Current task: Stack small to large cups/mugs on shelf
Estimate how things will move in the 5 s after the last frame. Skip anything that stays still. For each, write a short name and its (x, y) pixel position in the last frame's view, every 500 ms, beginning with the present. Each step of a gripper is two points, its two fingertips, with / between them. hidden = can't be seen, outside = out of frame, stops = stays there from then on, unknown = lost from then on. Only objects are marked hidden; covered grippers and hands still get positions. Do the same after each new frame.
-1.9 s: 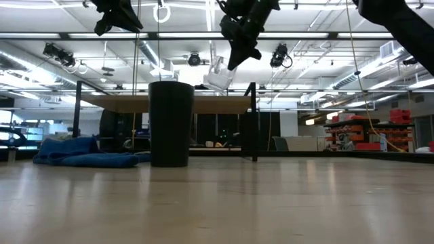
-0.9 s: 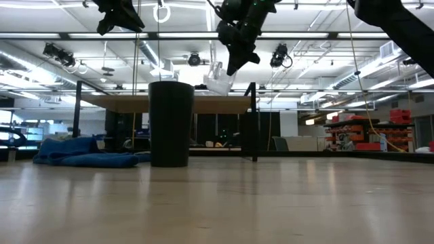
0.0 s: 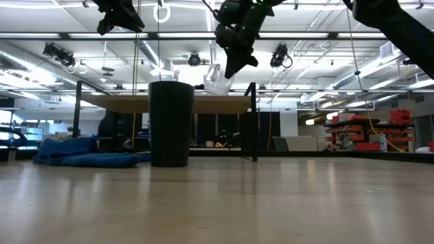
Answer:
right gripper: (225, 77)/(229, 79) (222, 76)/(227, 79) (224, 64)/(227, 67) (232, 65)/(236, 67) (231, 74)/(234, 75) (225, 72)/(229, 74) stops

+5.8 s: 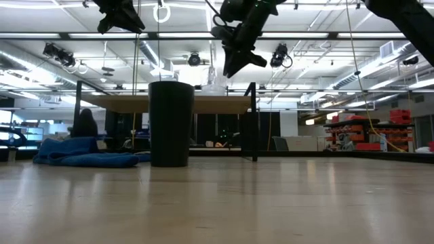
right gripper: (223, 75)/(229, 78) (222, 77)/(229, 79) (222, 77)/(229, 79) (224, 69)/(230, 71) (237, 59)/(241, 61) (256, 50)/(260, 52) (254, 52)/(258, 54) (238, 61)/(242, 64) (225, 68)/(228, 72) (222, 68)/(225, 71) (223, 63)/(225, 66)

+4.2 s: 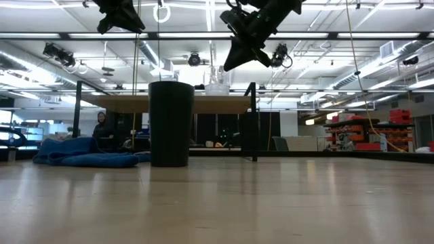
left gripper: (140, 34)/(145, 28) (140, 34)/(145, 28) (140, 34)/(145, 28) (138, 23)/(141, 17) (113, 12)/(115, 7) outside outside outside outside outside outside
right gripper: (223, 68)/(227, 71) (222, 67)/(224, 70) (226, 54)/(229, 58) (256, 37)/(258, 40) (299, 21)/(301, 24) (321, 21)/(323, 24) (338, 36)/(341, 39) (340, 35)/(343, 39) (342, 38)/(345, 41) stops

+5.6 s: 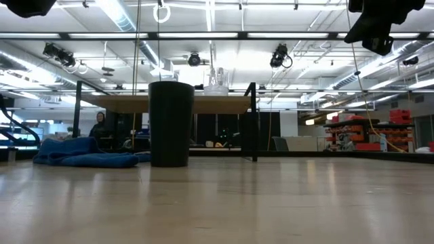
grey-blue cup: hidden hidden (1, 80) (56, 16) (168, 6) (165, 34) (172, 62) (174, 78) stops
left gripper: outside outside outside outside outside (149, 27)/(154, 25) (157, 52)/(162, 51) (160, 68)/(165, 67) stops
right gripper: (344, 40)/(347, 43) (346, 41)/(349, 45) (346, 41)/(349, 45) (346, 42)/(348, 45) (345, 43)/(348, 46) (343, 45)/(346, 48) (341, 49)/(343, 52) (338, 55)/(341, 58) stops

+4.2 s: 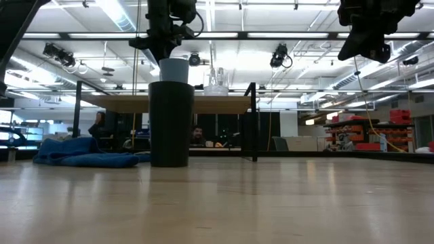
tall black cup: (171, 124) (171, 124) (171, 124) (171, 124) (171, 124) (171, 124) (171, 124) (171, 124) (172, 123) (172, 108) (168, 71)
left gripper: (160, 68)/(165, 67) (160, 68)/(166, 67) (160, 68)/(168, 66) (154, 46)/(161, 44) (148, 20)/(155, 15) (155, 51)/(164, 46) (155, 71)/(164, 68) (152, 86)/(161, 83) (151, 95)/(159, 92) (152, 94)/(159, 91) outside

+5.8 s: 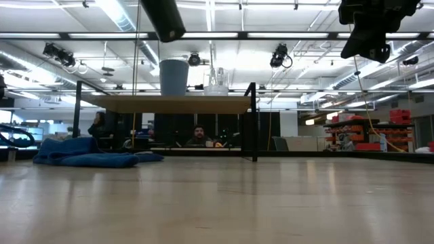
tall black cup: (161, 12) (152, 26) (143, 40) (137, 51) (132, 60) (125, 64) (123, 68) (124, 72) (126, 72) stops
left gripper: outside outside (125, 33)/(129, 31) (121, 41)/(126, 39) (115, 48)/(120, 46) (108, 51)/(113, 49) (106, 54)/(112, 53) (108, 58)/(113, 57) (110, 60)/(117, 58) (112, 61)/(120, 59) (113, 62)/(122, 60)

